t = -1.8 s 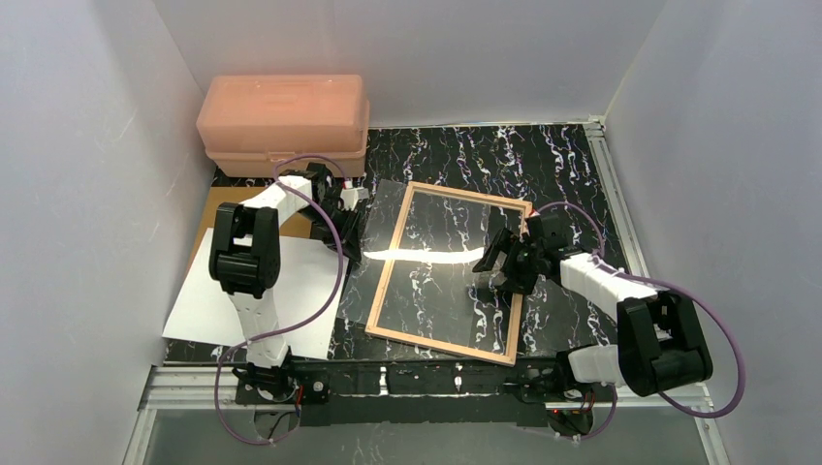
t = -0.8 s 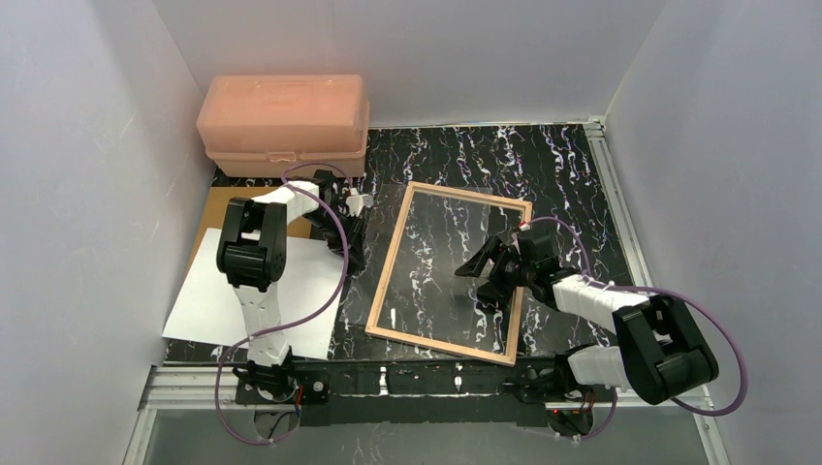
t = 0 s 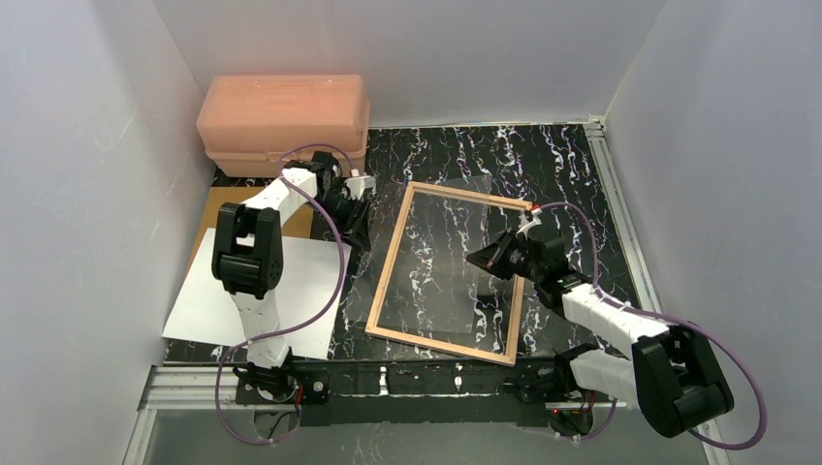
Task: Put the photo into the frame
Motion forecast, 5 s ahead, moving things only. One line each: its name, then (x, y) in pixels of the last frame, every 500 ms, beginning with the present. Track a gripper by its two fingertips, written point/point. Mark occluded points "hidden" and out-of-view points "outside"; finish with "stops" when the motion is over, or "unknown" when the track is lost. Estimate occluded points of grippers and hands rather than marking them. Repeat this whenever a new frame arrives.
clear plastic pane: (428, 258) (446, 264) (455, 268) (456, 268) (456, 268) (456, 268) (455, 267) (455, 267) (453, 264) (451, 257) (450, 254)
robot's left gripper: (363, 250)/(370, 250) (364, 249)/(372, 249) (375, 254)/(383, 254) (378, 256)/(385, 256) (379, 257)/(385, 257) (384, 260)/(389, 261) stops
robot's right gripper: (469, 256)/(469, 256) (487, 260)/(487, 260) (498, 266)/(498, 266) (501, 269)/(501, 269) (504, 274)/(504, 274) (503, 275)/(503, 275) (501, 271)/(501, 271) (500, 269)/(500, 269) (497, 259)/(497, 259) (492, 243)/(492, 243) (492, 239)/(492, 239)

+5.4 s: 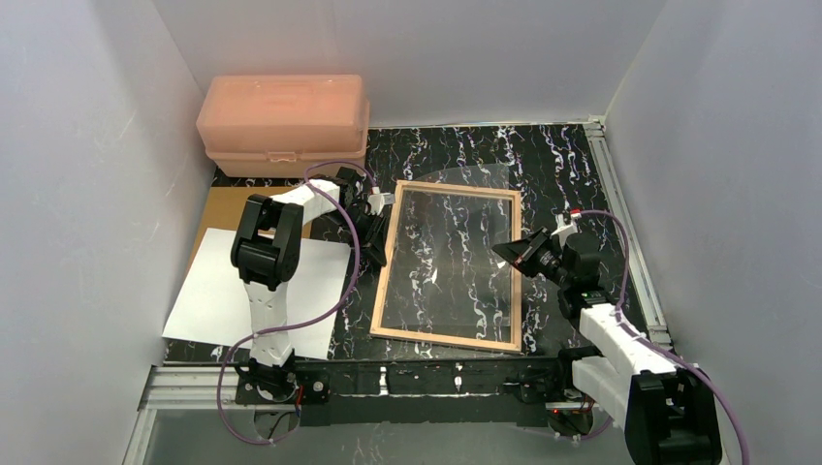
robot's left gripper: (385, 265)/(386, 265) (384, 267)/(385, 267) (384, 267)/(385, 267) (387, 270)/(388, 270) (388, 270)/(388, 270) (388, 270)/(388, 270) (388, 270)/(388, 270) (387, 270)/(387, 270) (336, 221)/(345, 222) (285, 246)/(295, 246) (281, 256)/(290, 257)
robot's right gripper: (494, 247)/(494, 247) (498, 259)/(498, 259) (494, 261)/(497, 265) (490, 263)/(510, 274) (490, 264)/(517, 275) (489, 264)/(518, 275) (488, 261)/(520, 270) (486, 262)/(519, 269) (420, 247)/(455, 243) (403, 309)/(417, 301) (461, 355)/(470, 352)

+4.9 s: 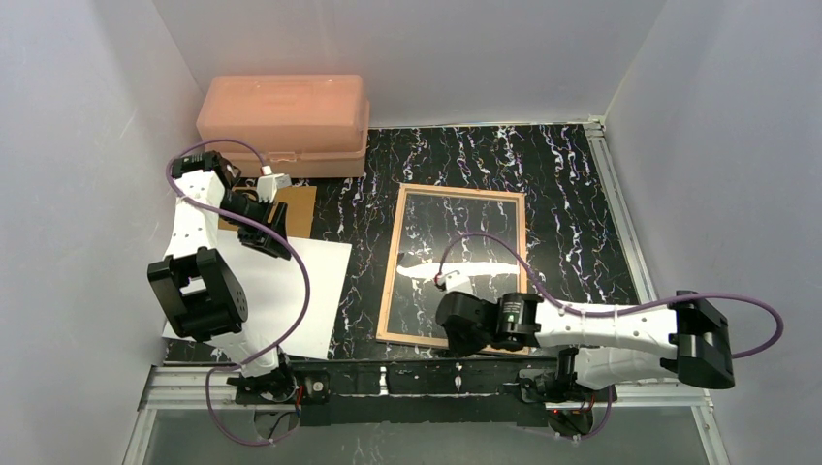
photo with white back: (262, 290) (262, 290) (262, 290) (262, 290) (262, 290) (270, 290) (281, 290) stops
robot's left gripper: (281, 257)/(290, 257) (282, 255)/(292, 255) (284, 255)/(294, 255) (230, 259)/(244, 260) (194, 283)/(210, 286) (200, 289)/(213, 292) (221, 294)/(232, 295) (217, 266)/(229, 268) (193, 269)/(206, 273) stops
robot's right gripper: (449, 348)/(457, 345) (472, 356)/(481, 353) (487, 336)/(499, 335) (404, 292)/(436, 284) (356, 282)/(387, 274) (344, 282)/(374, 277) (335, 274)/(364, 275) (337, 271)/(366, 274) (339, 271)/(368, 274) (343, 271)/(373, 275) (332, 270)/(362, 275)

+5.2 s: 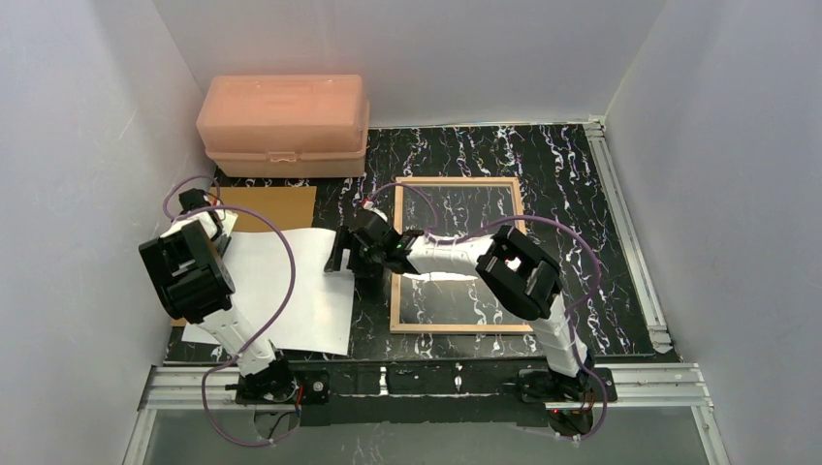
photo with white back: (277, 288) (269, 286) (261, 285) (273, 291) (281, 295) (281, 295) (280, 293) (273, 286) (296, 277) (314, 275) (322, 274)
robot's left gripper: (196, 275)/(205, 277) (196, 275)/(205, 277) (198, 275)/(206, 278) (200, 276)/(207, 278) (202, 276)/(208, 278) (204, 278)/(210, 279) (206, 278)/(211, 280) (210, 279)/(214, 280) (234, 276)/(237, 277) (253, 273)/(256, 275) (261, 273)/(263, 274)
robot's right gripper: (327, 269)/(355, 275) (315, 269)/(338, 280) (309, 266)/(326, 280) (299, 260)/(316, 272) (331, 267)/(362, 270) (344, 301)/(378, 306) (328, 302)/(361, 312) (316, 290)/(343, 304) (337, 272)/(362, 289) (342, 255)/(366, 273) (355, 262)/(384, 274)

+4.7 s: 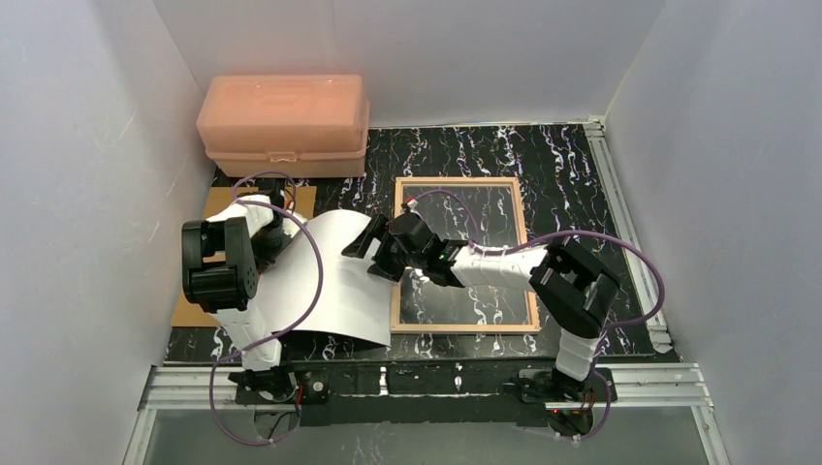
robot's left gripper: (260, 273)/(263, 274) (261, 273)/(263, 274) (261, 273)/(263, 274) (261, 273)/(263, 274) (262, 273)/(263, 274) (265, 275)/(267, 276) (268, 280)/(269, 280) (270, 280)/(271, 281) (270, 281)/(271, 281) (269, 277)/(275, 278) (209, 197)/(244, 197)
robot's right gripper: (345, 251)/(369, 269) (367, 275)/(400, 275) (370, 346)/(390, 309) (359, 360)/(366, 323) (349, 344)/(356, 320) (348, 324)/(349, 321) (348, 322)/(350, 317) (354, 351)/(365, 319) (356, 346)/(361, 325) (349, 312)/(349, 312) (351, 281)/(351, 281)

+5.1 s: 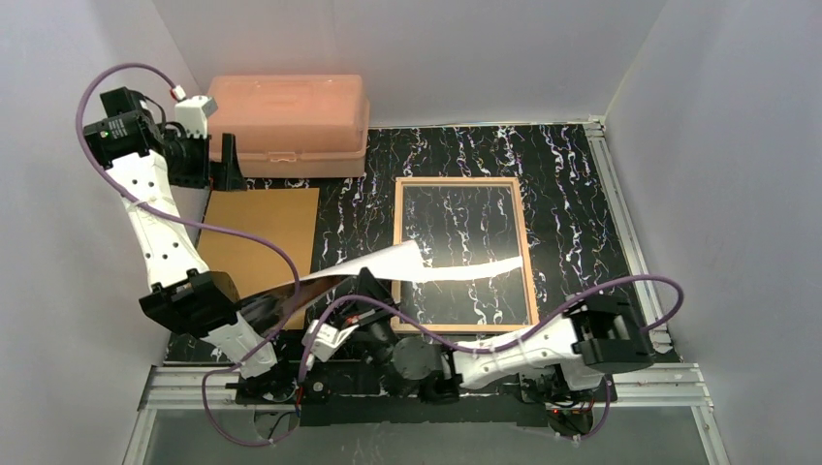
photo with white back: (334, 279) (379, 267) (421, 239) (465, 199) (464, 209) (436, 245) (429, 269) stops
robot's left gripper: (210, 184)/(246, 185) (266, 163)/(291, 170) (270, 146)/(298, 158) (271, 163)/(300, 172) (268, 169)/(298, 176) (272, 173)/(301, 179) (278, 190)/(305, 195) (274, 190)/(302, 194) (258, 182)/(292, 187) (308, 264)/(329, 286) (338, 268)/(350, 298)
robot's right gripper: (362, 270)/(362, 270) (418, 237)/(418, 237) (454, 198)/(454, 198) (497, 162)/(497, 162) (471, 187)/(471, 187) (428, 238)/(428, 235) (400, 284)/(392, 267) (374, 250)/(382, 229) (441, 117)/(467, 103) (438, 171)/(473, 159) (458, 200)/(494, 196)

